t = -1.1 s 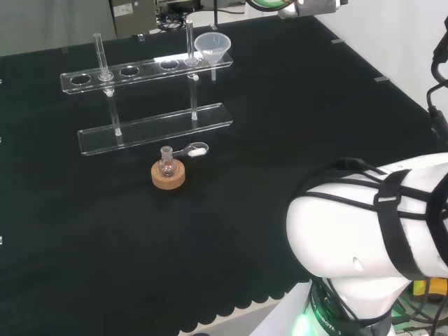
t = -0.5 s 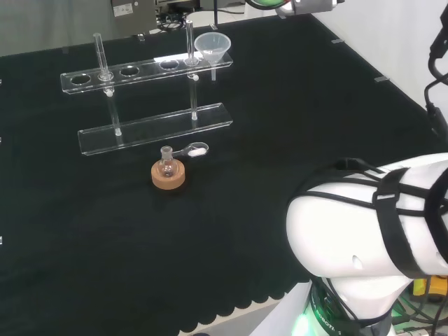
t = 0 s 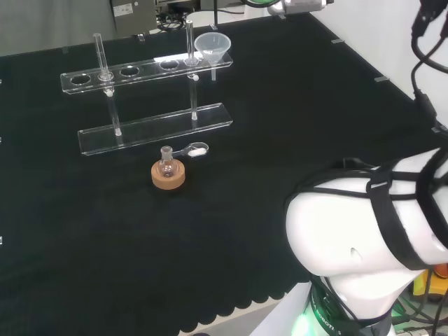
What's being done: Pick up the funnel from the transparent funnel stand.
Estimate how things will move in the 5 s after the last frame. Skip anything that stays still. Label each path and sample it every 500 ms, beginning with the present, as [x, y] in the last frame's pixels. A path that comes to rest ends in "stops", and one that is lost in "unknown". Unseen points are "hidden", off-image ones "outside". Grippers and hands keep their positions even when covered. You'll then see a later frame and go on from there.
robot's hand: outside outside outside outside [210, 16] [206, 27] [205, 33] [207, 41] [207, 45] [209, 46] [210, 47]

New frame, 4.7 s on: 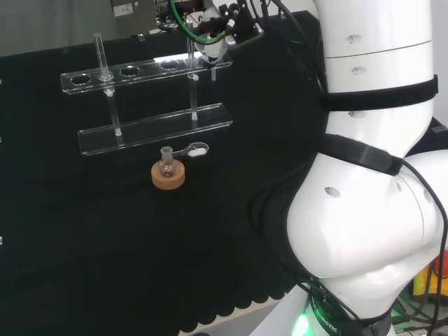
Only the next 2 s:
translucent plastic funnel: [213, 49] [212, 50] [213, 40] [214, 29] [216, 20]
robot's hand: [210, 46] [209, 48] [209, 45] [212, 35] [217, 17]

